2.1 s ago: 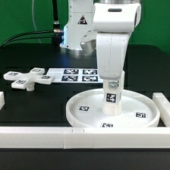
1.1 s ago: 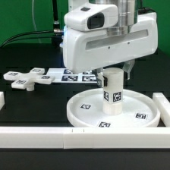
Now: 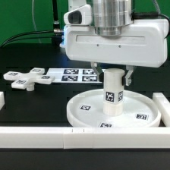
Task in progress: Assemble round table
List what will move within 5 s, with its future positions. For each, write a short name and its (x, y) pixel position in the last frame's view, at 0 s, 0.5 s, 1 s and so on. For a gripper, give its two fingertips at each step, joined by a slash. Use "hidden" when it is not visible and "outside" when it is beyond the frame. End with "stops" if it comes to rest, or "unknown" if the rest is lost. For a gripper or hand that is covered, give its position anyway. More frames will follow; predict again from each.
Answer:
gripper: (105, 82)/(123, 84) (109, 81)/(121, 86) (114, 81)/(117, 88) (112, 79)/(121, 89) (104, 80)/(127, 86) (102, 81)/(134, 81) (100, 83)/(132, 79) (105, 85)/(131, 78) (106, 86)/(125, 76) (108, 85)/(118, 78) (108, 85)/(121, 79)

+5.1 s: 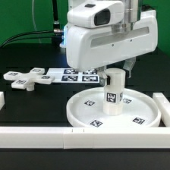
gripper: (108, 84)/(123, 79) (105, 84)/(125, 80) (91, 69)/(118, 64) (84, 64)/(111, 60) (53, 62)/(80, 58) (46, 64)/(74, 60) (15, 67)/(42, 63) (15, 71)/(41, 67) (15, 75)/(40, 70) (14, 76)/(39, 71) (14, 76)/(39, 71)

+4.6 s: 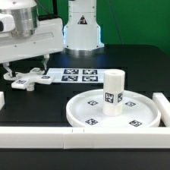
white cross-shaped table base: (29, 79) (29, 79) (29, 78) (29, 78) (29, 78) (37, 74) (62, 57) (95, 42) (110, 41) (117, 44) (117, 51)
gripper: (14, 76)/(39, 71) (14, 77)/(39, 71) (16, 80)/(40, 74) (16, 81)/(40, 75) (18, 82)/(39, 77) (20, 81)/(36, 77) (50, 63)/(68, 60) (82, 41)/(105, 39) (88, 44)/(113, 42) (105, 46)/(129, 45) (105, 55)/(129, 53)

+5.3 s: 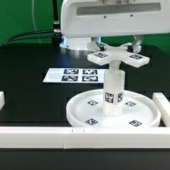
white cross-shaped table base: (116, 55) (117, 58) (117, 61) (115, 64) (114, 66) stops
gripper: (104, 57)/(128, 56) (104, 60)/(127, 58) (106, 63)/(129, 62) (104, 67)/(126, 66) (103, 68)/(125, 66) (103, 68)/(125, 66) (103, 68)/(125, 66) (103, 68)/(126, 67) (107, 67)/(123, 69) (112, 67)/(119, 70) (115, 66)/(115, 71)

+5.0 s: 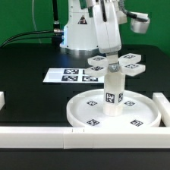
gripper: (115, 66)/(115, 71) (116, 55)/(121, 60) (119, 45)/(126, 48) (116, 46)/(143, 46) (112, 49)/(145, 45) (115, 48)/(149, 44) (117, 51)/(144, 43) (120, 53)/(136, 45) (124, 56)/(126, 48) (118, 62)/(119, 53) (116, 67)/(116, 57)

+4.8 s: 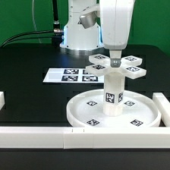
gripper: (116, 65)/(117, 55) (113, 71)/(114, 60) (113, 72)/(114, 61) (114, 75)/(115, 63) (113, 75)/(114, 65) (112, 74)/(114, 66) (108, 73)/(118, 66) (104, 71)/(124, 68) (103, 70)/(125, 69) (104, 69)/(125, 71) (108, 68)/(122, 73)

